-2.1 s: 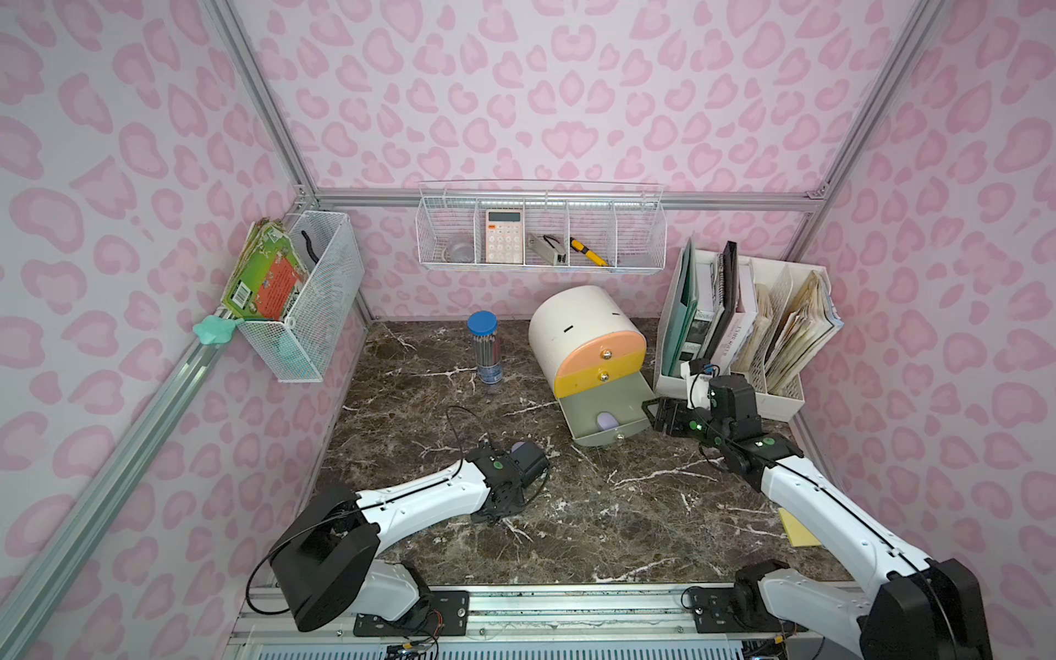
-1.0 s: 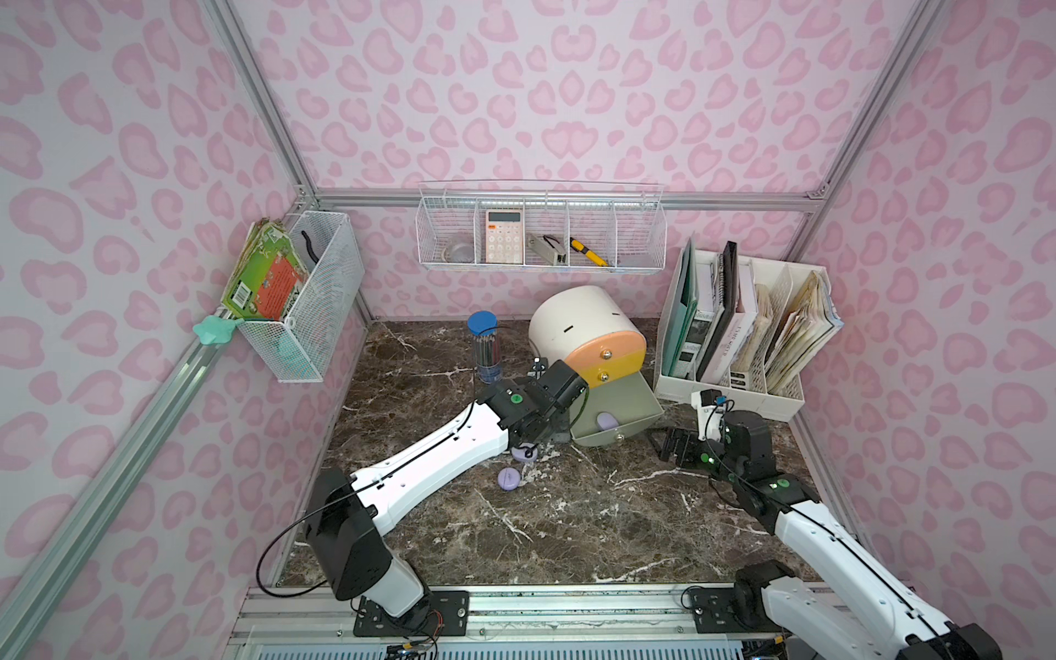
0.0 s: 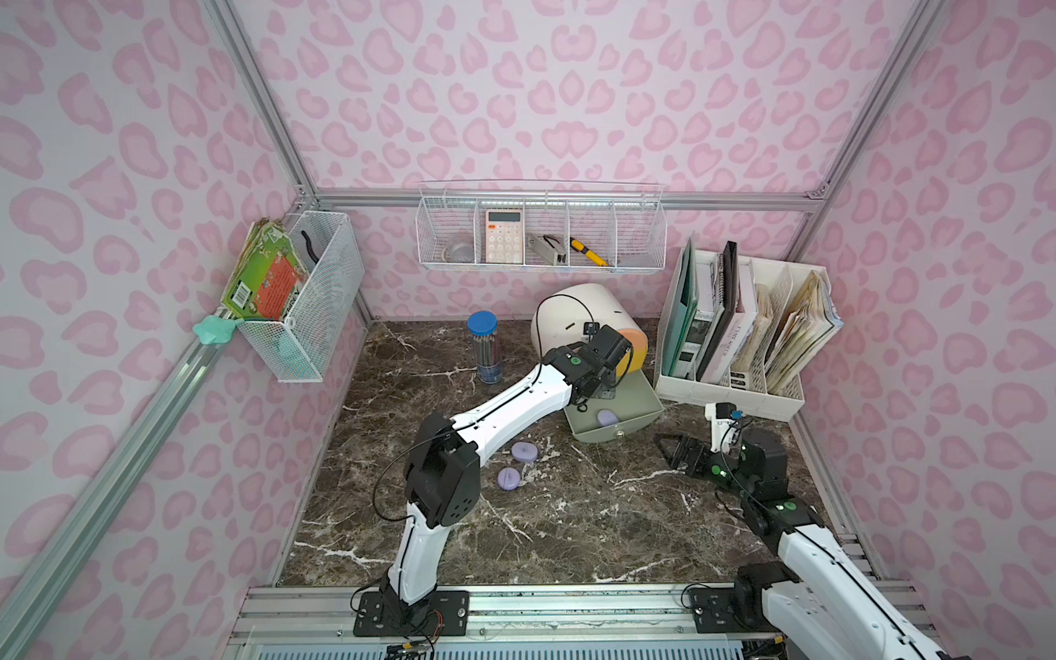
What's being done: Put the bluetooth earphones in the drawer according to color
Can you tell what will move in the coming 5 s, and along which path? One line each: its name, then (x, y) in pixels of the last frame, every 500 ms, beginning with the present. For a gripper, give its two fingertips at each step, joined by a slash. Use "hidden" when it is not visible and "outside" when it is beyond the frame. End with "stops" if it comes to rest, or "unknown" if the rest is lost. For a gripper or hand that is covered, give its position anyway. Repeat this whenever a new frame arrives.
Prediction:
robot's left gripper: (583, 383)/(606, 384) (581, 406)/(603, 408) (578, 407)/(612, 410) (539, 430)/(583, 431) (494, 469)/(537, 465) (499, 483)/(531, 478) (508, 481)/(526, 478) (538, 452)/(561, 451) (573, 416)/(596, 417) (583, 412)/(606, 414) (567, 418)/(606, 421)

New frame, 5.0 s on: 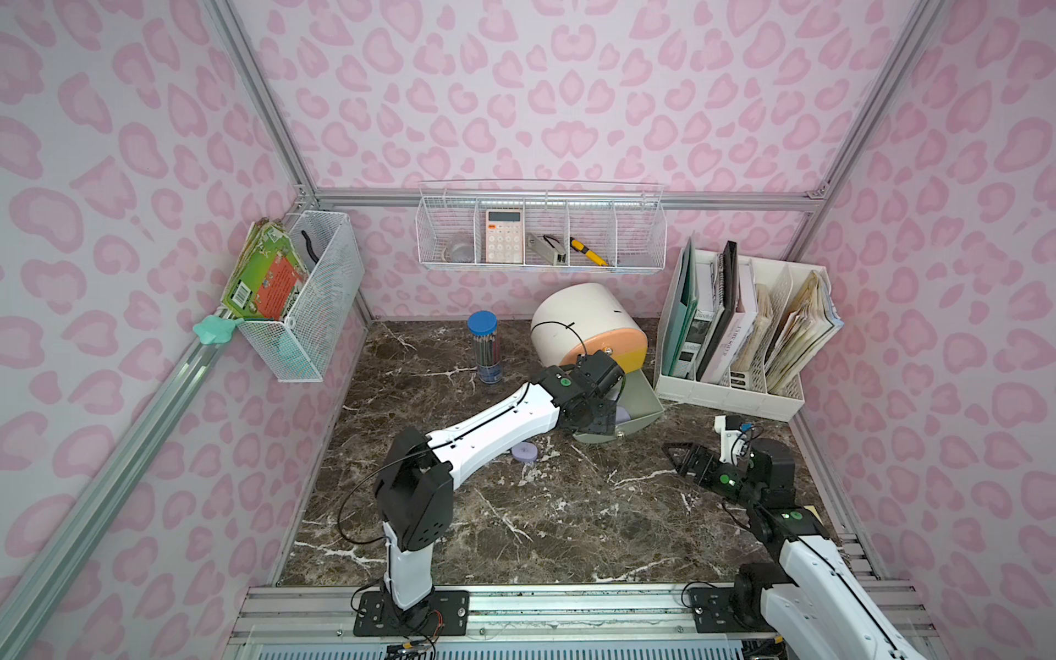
round purple earphone case: (523, 450) (523, 450) (523, 450) (523, 450) hidden (513, 462) hidden hidden hidden hidden (589, 401)
robot's left gripper: (567, 418)/(606, 421) (514, 445)/(553, 442) (505, 448)/(540, 442) (504, 460)/(533, 451) (496, 473)/(522, 461) (504, 468)/(522, 460) (534, 441)/(552, 437) (569, 415)/(588, 413) (577, 405)/(602, 405) (579, 382)/(613, 382) (555, 329)/(591, 327)
robot's right gripper: (664, 446)/(687, 458) (665, 446)/(685, 460) (665, 445)/(685, 459) (666, 447)/(686, 460) (666, 449)/(686, 462) (666, 447)/(686, 461) (666, 446)/(685, 460) (664, 454)/(683, 467) (661, 454)/(679, 465) (644, 454)/(661, 460) (630, 445)/(640, 448)

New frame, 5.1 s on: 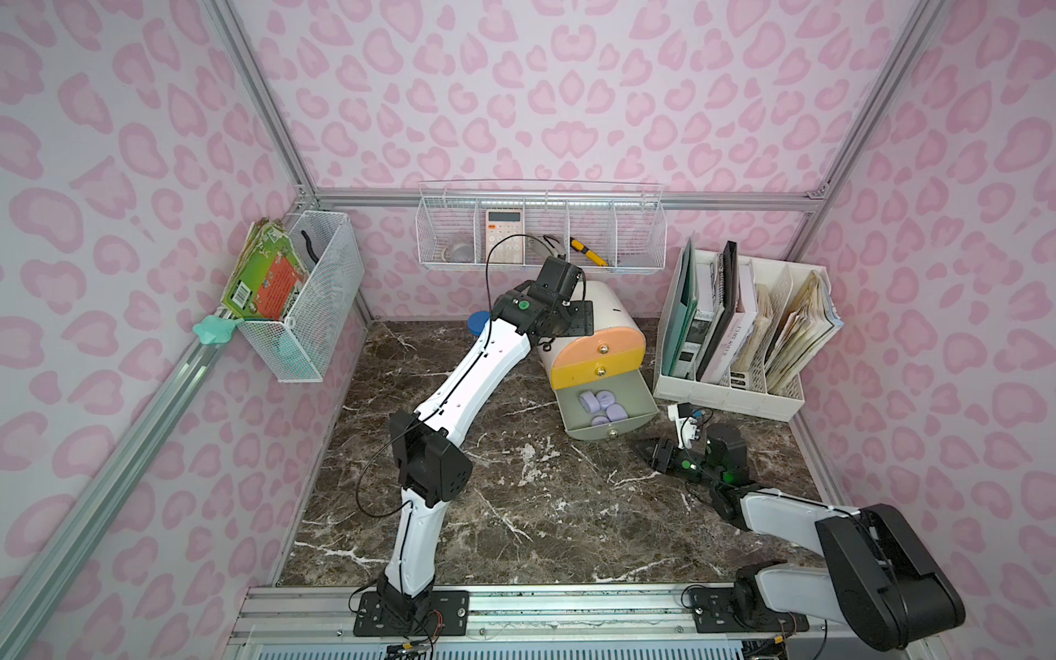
round purple earphone case: (615, 413) (615, 413) (612, 398) (606, 387) hidden hidden hidden hidden hidden hidden hidden
gray-green drawer: (607, 406) (607, 406) (606, 396) (601, 387) (597, 379) (596, 378) (595, 378) (595, 377) (596, 376) (592, 380) (583, 400)
rounded cream drawer cabinet: (587, 337) (589, 337) (591, 337) (591, 338) (591, 340) (591, 340) (590, 340) (590, 339) (591, 338) (588, 342) (577, 361)
robot's left gripper: (554, 321)/(589, 319) (550, 313)/(582, 311) (553, 315)/(584, 312) (553, 316)/(584, 312) (554, 319)/(584, 315) (554, 330)/(585, 326) (516, 347)/(557, 338) (513, 345)/(550, 330) (521, 342)/(555, 326) (530, 343)/(559, 328) (533, 365)/(562, 350)
robot's right gripper: (630, 443)/(638, 446) (628, 426)/(631, 428) (616, 409)/(617, 410) (603, 399)/(604, 400) (596, 388)/(596, 389) (597, 386)/(597, 386) (604, 363)/(615, 365) (602, 327)/(630, 329) (610, 299)/(638, 302) (590, 310)/(618, 309) (587, 341)/(613, 336)

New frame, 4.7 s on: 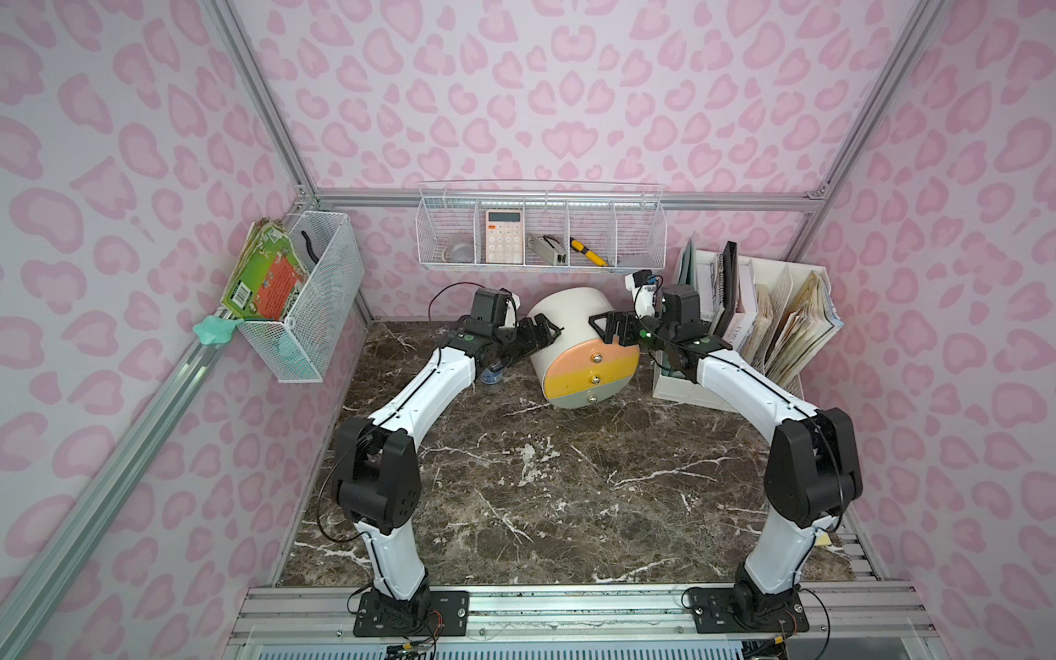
gray-green drawer: (587, 384) (581, 411) (574, 429) (574, 429) (565, 436) (566, 442) (582, 446) stops
rounded cream drawer cabinet: (584, 346) (573, 371) (566, 388) (566, 388) (562, 394) (566, 399) (582, 403) stops
robot's left gripper: (533, 349)/(561, 333) (530, 379)/(560, 364) (498, 403)/(533, 386) (482, 388)/(516, 367) (478, 382)/(511, 362) (501, 392)/(531, 373) (512, 416)/(545, 399) (447, 424)/(490, 406) (393, 421)/(436, 403) (390, 426)/(431, 414) (393, 417)/(434, 407)
robot's right gripper: (588, 321)/(616, 318) (585, 356)/(611, 348) (609, 366)/(634, 365) (615, 360)/(634, 362) (606, 399)/(626, 396) (660, 398)/(686, 398) (692, 394)/(731, 397) (697, 402)/(738, 402) (721, 414)/(765, 423) (706, 418)/(750, 422) (706, 397)/(749, 399)

